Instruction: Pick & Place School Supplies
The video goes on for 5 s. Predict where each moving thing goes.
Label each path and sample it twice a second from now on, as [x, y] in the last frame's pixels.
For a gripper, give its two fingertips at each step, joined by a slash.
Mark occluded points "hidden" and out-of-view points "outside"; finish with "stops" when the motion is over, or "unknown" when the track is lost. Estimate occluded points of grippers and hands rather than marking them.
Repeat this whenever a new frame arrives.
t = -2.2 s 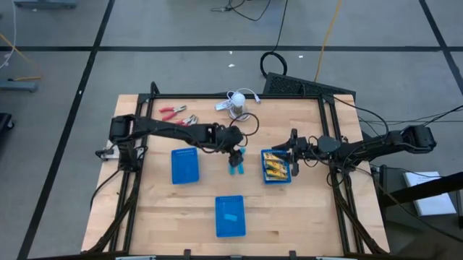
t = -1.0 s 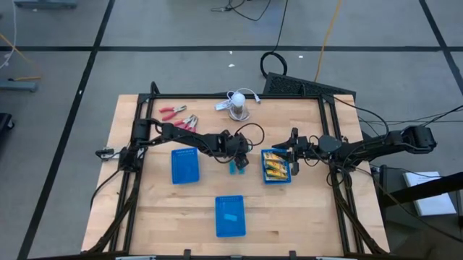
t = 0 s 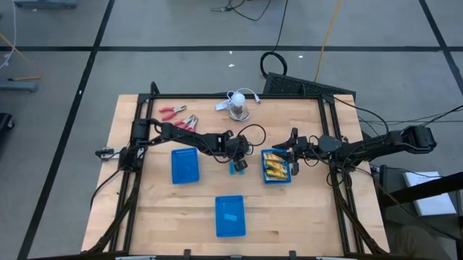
teal eraser: hidden hidden [240, 173] [233, 201] hidden hidden [230, 204] stops
robot's left gripper: [241, 151]/[242, 154] [240, 151]/[241, 153] [237, 171]/[238, 174] [228, 203]/[228, 206] [228, 209]/[228, 212] [230, 209]/[229, 215] [228, 201]/[228, 210] [230, 169]/[234, 176] [227, 162]/[232, 167] [240, 164]/[244, 171] [249, 165]/[250, 171]

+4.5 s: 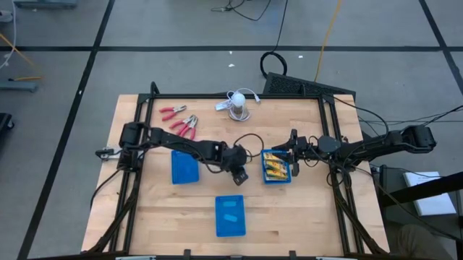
robot's left gripper: [240, 164]/[244, 171] [249, 165]/[250, 171] [242, 169]/[242, 169] [231, 175]/[231, 175] [224, 177]/[224, 177] [210, 162]/[211, 165] [204, 166]/[213, 173] [205, 168]/[213, 174] [210, 170]/[211, 171] [218, 170]/[219, 171] [228, 200]/[228, 203]

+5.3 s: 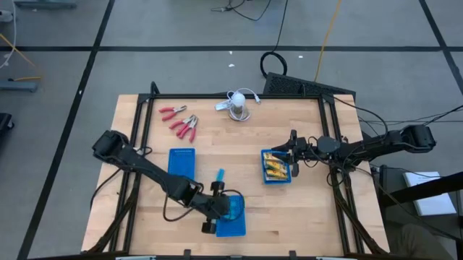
teal eraser: [220, 175] [220, 175] hidden hidden hidden hidden hidden hidden hidden [230, 192] [230, 205]
robot's left gripper: [229, 211]/[229, 212] [230, 215]/[229, 218] [231, 211]/[230, 218] [229, 183]/[231, 191] [220, 169]/[224, 174] [218, 172]/[223, 176] [219, 172]/[224, 177] [221, 173]/[222, 175] [227, 172]/[228, 174] [230, 195]/[230, 198] [229, 221]/[228, 225]

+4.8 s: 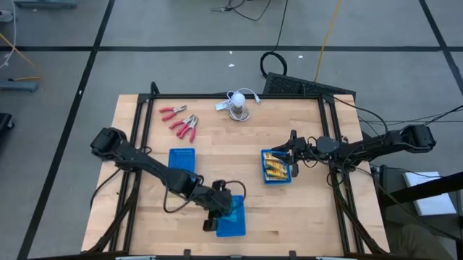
robot's left gripper: [230, 211]/[230, 214] [229, 220]/[229, 223] [232, 215]/[232, 218] [233, 211]/[232, 222] [230, 185]/[229, 200] [198, 143]/[204, 154] [166, 119]/[177, 122] [160, 118]/[171, 120] [163, 114]/[174, 116] [170, 121]/[180, 124] [170, 123]/[180, 125]

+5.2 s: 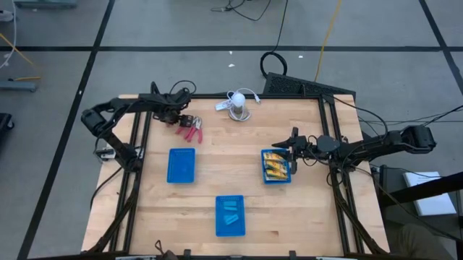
pink-handled pliers: hidden hidden hidden hidden [182, 140] [183, 151] [183, 162] [184, 163] [185, 166] [185, 171] [185, 172]
robot's left gripper: [171, 124]/[181, 127] [169, 119]/[180, 120] [176, 120]/[179, 120] [175, 120]/[177, 120] [182, 137]/[183, 137] [184, 166]/[186, 167] [184, 174]/[185, 174] [183, 173]/[185, 174] [184, 176]/[186, 177] [184, 175]/[187, 178] [183, 170]/[191, 175]

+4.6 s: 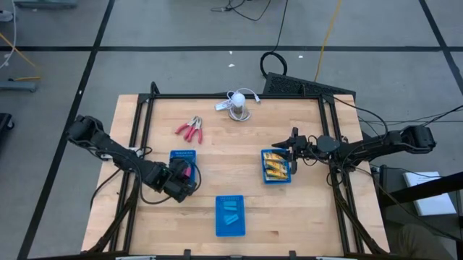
robot's left gripper: [183, 175]/[188, 178] [184, 167]/[191, 172] [185, 141]/[192, 145] [193, 136]/[201, 140] [201, 139]/[208, 142] [202, 139]/[209, 143] [199, 135]/[206, 138] [197, 136]/[205, 139] [198, 136]/[203, 138] [205, 135]/[207, 136] [200, 142]/[201, 143]

